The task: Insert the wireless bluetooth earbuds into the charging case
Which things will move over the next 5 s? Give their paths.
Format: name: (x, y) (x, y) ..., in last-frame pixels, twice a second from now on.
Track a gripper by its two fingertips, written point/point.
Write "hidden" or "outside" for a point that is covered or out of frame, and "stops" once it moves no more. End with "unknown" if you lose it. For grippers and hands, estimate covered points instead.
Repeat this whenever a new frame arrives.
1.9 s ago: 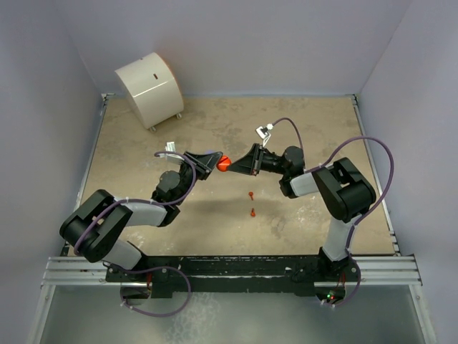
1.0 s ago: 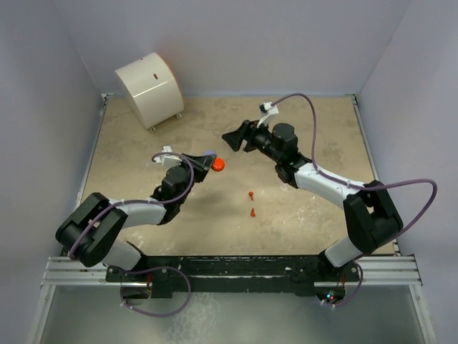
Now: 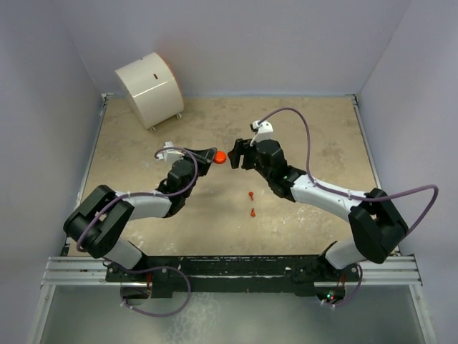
orange charging case: (220, 157) (220, 158) (219, 157) (208, 162) (206, 165) stops
robot's left gripper: (214, 151)/(215, 149) (214, 151)/(215, 148) (215, 150)/(216, 148) (201, 153)/(202, 151) (202, 159)/(202, 156) stops
robot's right gripper: (229, 153)/(246, 150) (225, 158)/(242, 154) (222, 163)/(239, 159) (231, 166)/(247, 164) (243, 186)/(256, 185) (248, 190)/(256, 189) (248, 193)/(254, 192) (247, 194)/(252, 194) stops

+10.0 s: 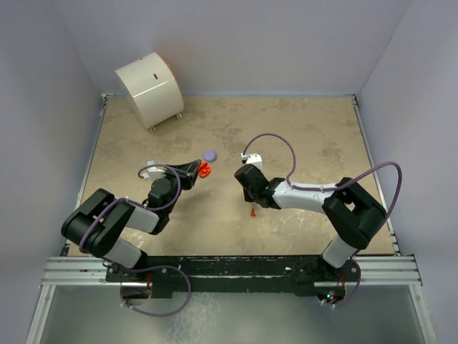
orange charging case: (204, 170) (204, 170) (204, 168) (208, 162) (212, 161) (216, 162) (220, 162) (223, 163) (223, 165) (223, 167) (216, 158)
orange earbud: hidden hidden hidden (240, 152) (236, 149) (232, 155) (228, 162) (227, 164) (227, 164) (226, 160) (221, 148)
robot's left gripper: (199, 163)/(199, 161) (199, 163)/(199, 160) (199, 162)/(199, 159) (203, 154)/(202, 152) (209, 154)/(208, 152) (213, 152)/(213, 149) (216, 156)/(216, 153) (220, 157)/(219, 154) (220, 159)/(220, 156) (221, 160)/(220, 158) (213, 156)/(213, 153)
robot's right gripper: (248, 192)/(251, 192) (249, 191)/(249, 191) (243, 171)/(244, 171) (241, 152)/(241, 152) (238, 148)/(238, 147) (231, 162)/(231, 161) (228, 165)/(228, 164) (227, 166)/(227, 166) (227, 166)/(227, 166) (227, 160)/(227, 160) (222, 146)/(223, 146)

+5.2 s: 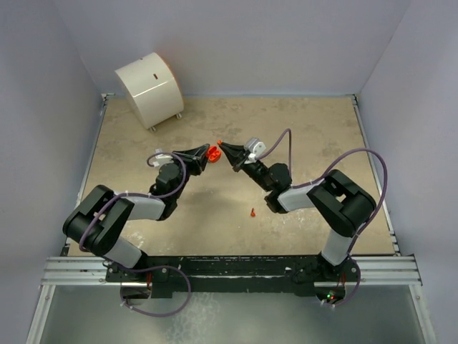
robot's left gripper: (209, 148)/(208, 145) (209, 143)/(208, 141) (210, 141)/(209, 138) (211, 140)/(210, 137) (211, 139)/(210, 137) (211, 140)/(211, 137) (211, 137)/(210, 134) (210, 140)/(210, 137) (210, 142)/(210, 139) (213, 144)/(213, 141) (213, 143)/(213, 141)
robot's right gripper: (220, 143)/(221, 143) (218, 141)/(218, 141) (216, 142)/(217, 142) (216, 142)/(217, 142) (216, 142)/(216, 142) (218, 145)/(218, 145) (223, 151)/(227, 147) (240, 132)/(247, 126) (235, 125)/(258, 111) (229, 128)/(253, 117) (223, 138)/(246, 125)

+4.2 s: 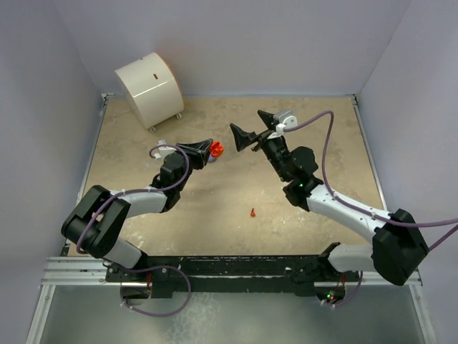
robot's right gripper: (232, 123)/(257, 110) (227, 132)/(251, 120) (221, 141)/(244, 127) (216, 149)/(237, 135) (216, 151)/(238, 137) (217, 149)/(238, 136) (215, 142)/(237, 130) (215, 141)/(238, 129) (216, 146)/(239, 133) (217, 144)/(240, 133) (218, 142)/(241, 132)

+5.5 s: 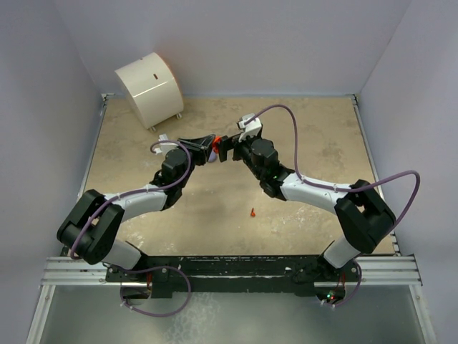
orange charging case: (217, 145) (216, 143) (215, 141) (214, 140) (215, 141) (217, 141) (213, 143) (204, 145) (201, 148) (200, 151) (197, 153)
orange earbud: (218, 140) (218, 138) (217, 137) (216, 135) (216, 137) (218, 138) (215, 139) (205, 141) (202, 144) (200, 148) (198, 150)
robot's left gripper: (214, 139)/(214, 136) (212, 138)/(212, 135) (212, 136)/(212, 133) (211, 135)/(211, 132) (211, 135)/(210, 132) (213, 136)/(213, 133) (209, 137)/(209, 134) (197, 139)/(197, 136) (194, 144)/(194, 141) (194, 145)/(194, 142) (191, 148)/(191, 145)
robot's right gripper: (218, 141)/(241, 132) (217, 140)/(240, 132) (216, 138)/(239, 130) (215, 137)/(238, 129) (215, 137)/(237, 129) (219, 127)/(243, 119) (225, 135)/(248, 128) (226, 188)/(248, 183) (234, 214)/(255, 212) (234, 219)/(256, 218) (217, 208)/(238, 208)

